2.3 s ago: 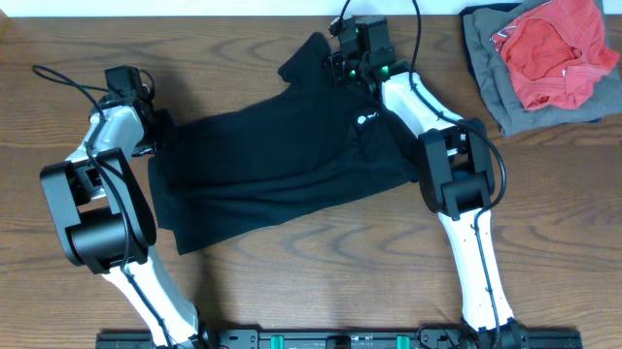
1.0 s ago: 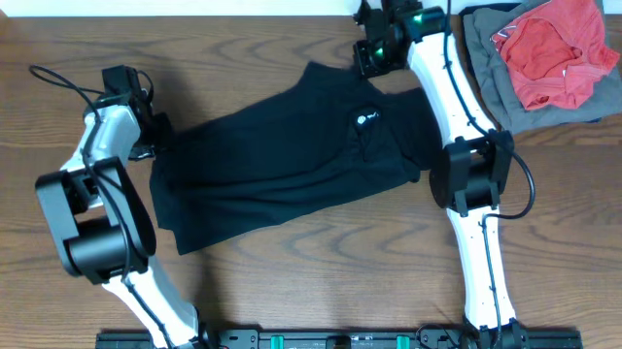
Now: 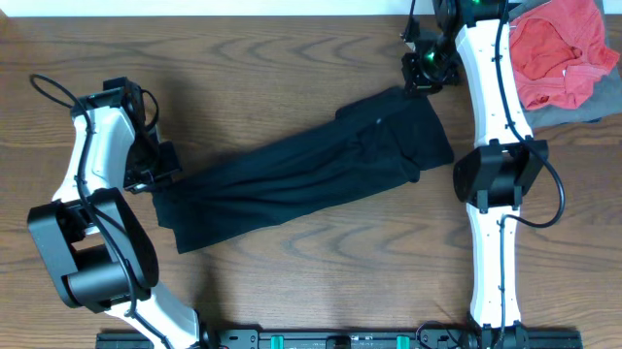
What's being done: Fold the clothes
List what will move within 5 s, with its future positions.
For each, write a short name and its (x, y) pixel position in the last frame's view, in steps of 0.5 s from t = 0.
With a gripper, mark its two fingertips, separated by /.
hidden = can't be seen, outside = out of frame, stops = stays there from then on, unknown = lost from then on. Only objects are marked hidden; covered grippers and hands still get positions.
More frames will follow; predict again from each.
black t-shirt: (311, 174) (312, 178) (313, 181) (313, 181) (315, 180) (301, 177) (318, 173) (332, 171) (334, 171) (333, 171) (324, 171)
robot's left gripper: (166, 191)/(167, 191) (164, 193)/(165, 193) (155, 218)/(196, 202) (156, 224)/(196, 209) (189, 216)/(194, 214) (163, 205)/(164, 204) (221, 171)/(223, 171) (281, 161)/(283, 161) (273, 164)/(318, 166) (236, 141)/(285, 143) (223, 140)/(273, 141)
robot's right gripper: (407, 97)/(407, 97) (431, 112)/(431, 112) (415, 149)/(443, 146) (416, 141)/(448, 138) (416, 139)/(440, 136) (412, 139)/(434, 138) (410, 138)/(434, 138) (410, 138)/(434, 138) (408, 132)/(440, 132) (409, 151)/(437, 155) (404, 158)/(404, 158)

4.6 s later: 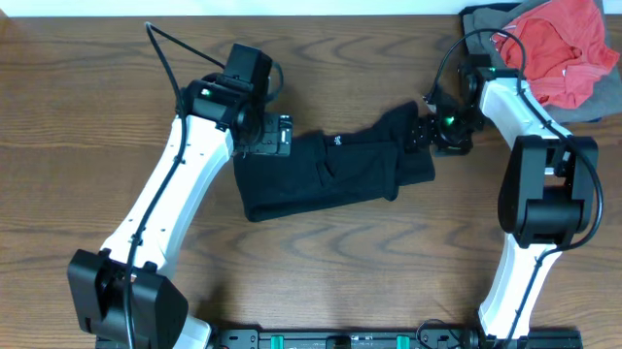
black t-shirt: (332, 171) (322, 171) (321, 172) (321, 172) (318, 172) (320, 173) (356, 164) (355, 166) (341, 170) stops
robot's left gripper: (230, 141)/(279, 143) (223, 140)/(272, 141) (204, 138)/(254, 136) (159, 144)/(209, 134) (155, 146)/(205, 136) (155, 146)/(205, 136) (155, 146)/(205, 135) (155, 145)/(205, 134) (155, 143)/(204, 132) (145, 142)/(195, 130) (128, 147)/(177, 131)
robot's right gripper: (404, 149)/(429, 153) (409, 158)/(409, 158) (439, 132)/(444, 133) (391, 153)/(420, 154) (385, 153)/(404, 154) (400, 158)/(400, 158) (446, 131)/(446, 131) (346, 135)/(346, 135) (283, 181)/(299, 172) (285, 176)/(314, 157) (298, 191)/(316, 175)

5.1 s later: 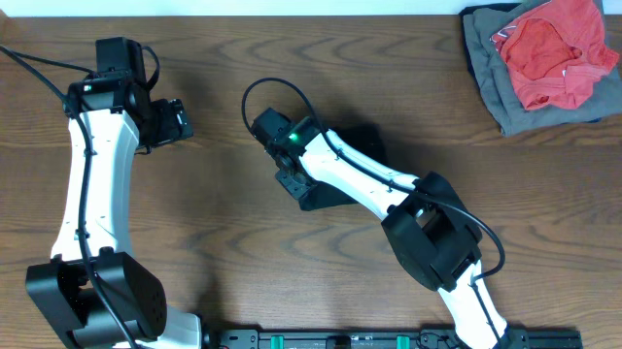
black t-shirt: (340, 170) (354, 158) (408, 119) (511, 81) (585, 84) (580, 61) (576, 61) (572, 60) (570, 57) (572, 43) (567, 46)
robot's left gripper: (128, 148)/(177, 131) (129, 147)/(178, 131) (130, 145)/(179, 128) (129, 139)/(178, 122) (128, 131)/(176, 114) (127, 123)/(175, 106) (127, 121)/(175, 104) (126, 117)/(174, 99) (124, 110)/(172, 92) stops
robot's right gripper: (304, 186)/(316, 176) (331, 167)/(331, 167) (406, 76)/(406, 76) (555, 31)/(555, 31) outside (620, 30)/(620, 30) outside outside (556, 5)/(558, 6) (507, 2)/(556, 15) (596, 14)/outside

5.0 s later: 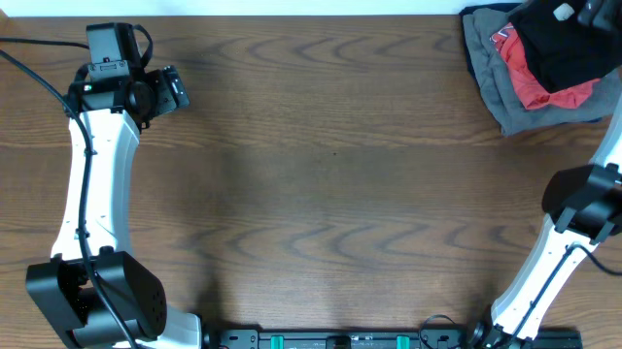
robot's right gripper: (596, 14)/outside (559, 56)/(601, 72) (596, 34)/outside outside (614, 82)/outside (502, 165)/(559, 178) (480, 184)/(529, 196) stops

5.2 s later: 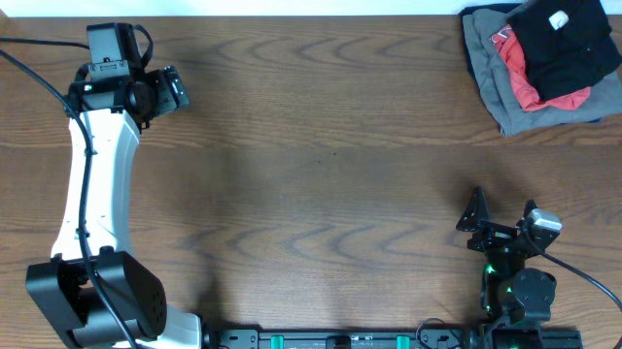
robot's left gripper: (124, 109)/(172, 91) (124, 109)/(172, 91) (104, 109)/(157, 88) (130, 223)/(181, 202) (115, 256)/(170, 232) (126, 176)/(178, 162) (147, 190)/(196, 180) (160, 202)/(208, 193) stops

